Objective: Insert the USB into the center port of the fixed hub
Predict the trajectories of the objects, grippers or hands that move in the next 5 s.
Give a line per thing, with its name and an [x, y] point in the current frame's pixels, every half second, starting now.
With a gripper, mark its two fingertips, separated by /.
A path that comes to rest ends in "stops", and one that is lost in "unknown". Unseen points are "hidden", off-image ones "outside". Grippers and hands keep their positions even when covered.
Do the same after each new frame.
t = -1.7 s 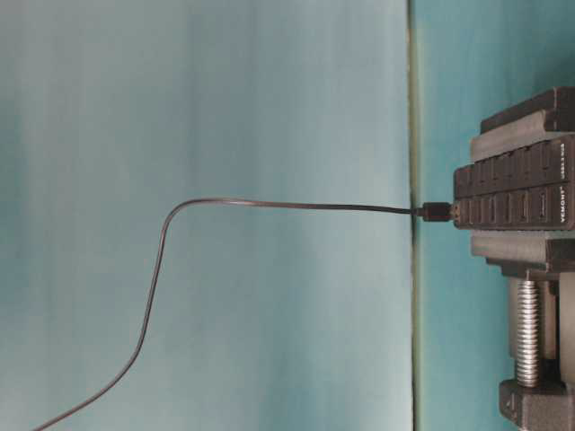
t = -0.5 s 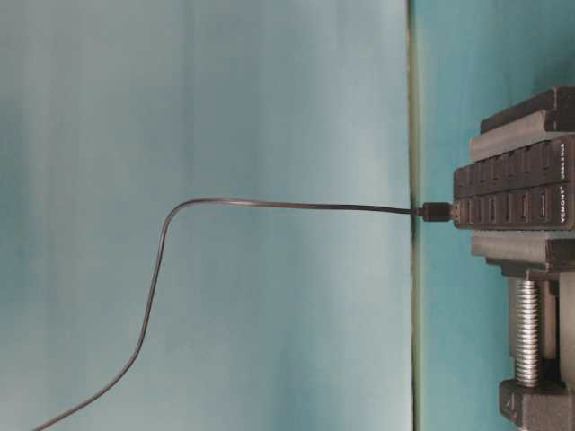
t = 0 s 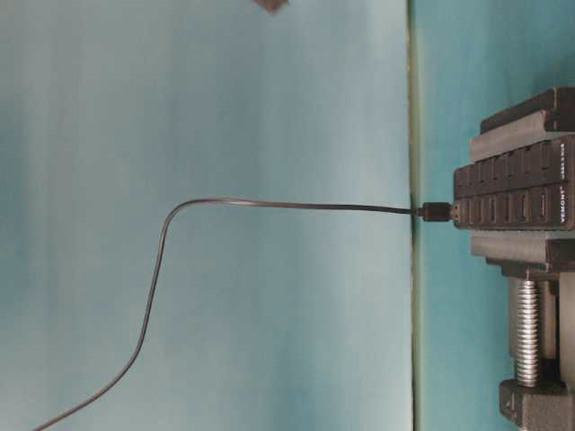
black robot gripper: [272, 12]/[279, 5] [331, 79]/[337, 72] [391, 145]/[394, 138] [410, 169]/[414, 162] [419, 182]/[423, 174] [431, 198]/[435, 192] [444, 215]/[446, 209] [447, 220]/[448, 213] [447, 222]/[448, 215] [445, 221]/[446, 214] [438, 220]/[442, 214]

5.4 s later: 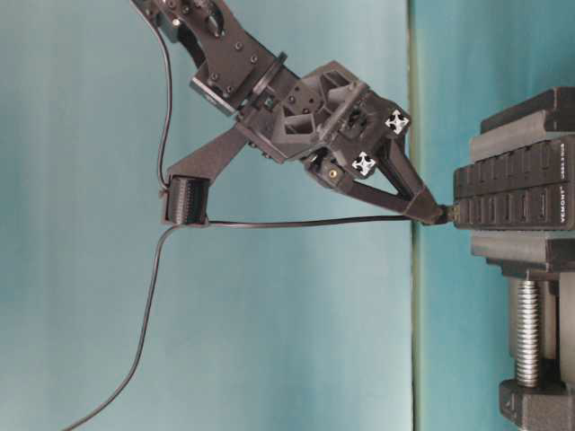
black USB plug with cable: [438, 215] [396, 209] [367, 206] [370, 208] [397, 211] [438, 215] [452, 212] [462, 211] [466, 209] stops
black robot gripper: [436, 221]/[439, 214] [391, 214]/[395, 208] [361, 211]/[365, 204] [364, 213]/[368, 206] [391, 216]/[394, 209] [433, 221]/[436, 214] [448, 219]/[451, 211] [460, 218]/[462, 211] [467, 216]/[469, 208] [469, 221]/[470, 213] [475, 220]/[476, 212]

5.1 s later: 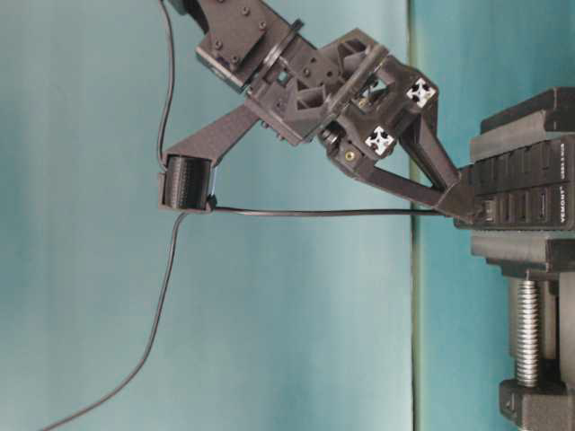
black robot gripper: [476, 220]/[478, 212] [482, 215]/[483, 207] [484, 216]/[485, 208] [485, 216]/[485, 208] [485, 216]/[486, 208] [495, 203]/[488, 198] [487, 205]/[480, 199] [479, 207]/[472, 200] [448, 210]/[451, 201] [409, 198]/[415, 189] [396, 191]/[404, 181]

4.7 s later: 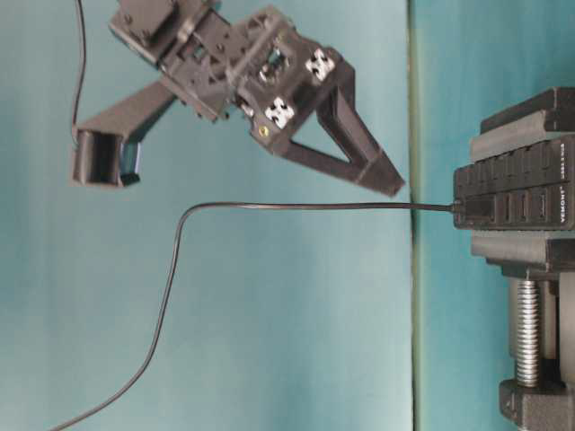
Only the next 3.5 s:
black robot gripper: [394, 194]/[402, 185] [397, 189]/[405, 179] [400, 184]/[409, 172] [402, 181]/[411, 170] [402, 181]/[411, 170] [402, 181]/[411, 170] [406, 179]/[415, 167] [406, 179]/[415, 167]

